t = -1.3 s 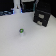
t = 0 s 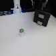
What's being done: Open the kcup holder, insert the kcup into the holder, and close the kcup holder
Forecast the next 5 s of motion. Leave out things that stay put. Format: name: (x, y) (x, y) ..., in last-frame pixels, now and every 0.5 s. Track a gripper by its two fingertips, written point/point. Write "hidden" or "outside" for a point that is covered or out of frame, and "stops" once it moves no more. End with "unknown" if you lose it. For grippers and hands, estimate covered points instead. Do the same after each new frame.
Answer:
black k-cup holder drawer with silver handle: (42, 15) (42, 15) (42, 15) (42, 15) (42, 15) (42, 15) (42, 15) (42, 15) (42, 16) (42, 17) (41, 19)
robot gripper with teal finger pads: (34, 8)/(42, 10) (35, 10)/(43, 12) (37, 12)/(45, 14) (39, 14)/(46, 17) (39, 16)/(45, 18) (38, 17)/(44, 19) (39, 17)/(44, 18) (38, 18)/(44, 20) (38, 19)/(43, 21) (37, 20)/(43, 23) (36, 23)/(43, 25)

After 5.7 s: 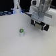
robot gripper with teal finger pads: (35, 26)/(42, 29) (35, 26)/(43, 30) (34, 22)/(42, 27) (33, 21)/(39, 28) (31, 21)/(35, 29) (28, 22)/(31, 31) (25, 23)/(27, 31) (23, 25)/(24, 34) (21, 27)/(22, 35) (21, 28)/(22, 34) (21, 29)/(21, 34)

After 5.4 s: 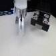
white k-cup with green lid: hidden hidden (27, 22) (32, 15) (36, 12) (38, 12) (39, 13) (40, 12) (42, 14) (42, 15) (41, 16)
robot gripper with teal finger pads: (21, 29)/(21, 34) (23, 25)/(24, 29) (26, 19)/(28, 23) (31, 11)/(33, 15) (35, 8)/(38, 11) (37, 8)/(40, 10) (38, 9)/(41, 11) (40, 8)/(43, 11) (41, 10)/(45, 12) (40, 12)/(44, 13) (40, 13)/(44, 15)

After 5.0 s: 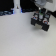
white k-cup with green lid: (41, 16) (41, 16) (41, 17) (41, 17) (41, 17) (41, 17) (41, 17) hidden hidden hidden hidden
black k-cup holder drawer with silver handle: (40, 21) (40, 21) (40, 21) (41, 20) (41, 20) (41, 20) (41, 20) (41, 20) (41, 20) (41, 20) (41, 18)
robot gripper with teal finger pads: (40, 13)/(44, 15) (40, 13)/(45, 16) (39, 13)/(46, 16) (39, 14)/(46, 16) (36, 14)/(45, 17) (34, 17)/(43, 19) (34, 23)/(43, 27) (36, 28)/(46, 33) (35, 30)/(45, 31) (37, 28)/(46, 29) (38, 25)/(46, 26)

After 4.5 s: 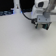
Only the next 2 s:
black k-cup holder drawer with silver handle: (41, 20) (41, 18) (42, 16) (42, 15) (42, 15)
robot gripper with teal finger pads: (37, 28)/(46, 29) (38, 25)/(46, 26) (41, 22)/(47, 22) (42, 20)/(47, 19) (44, 15)/(50, 15)

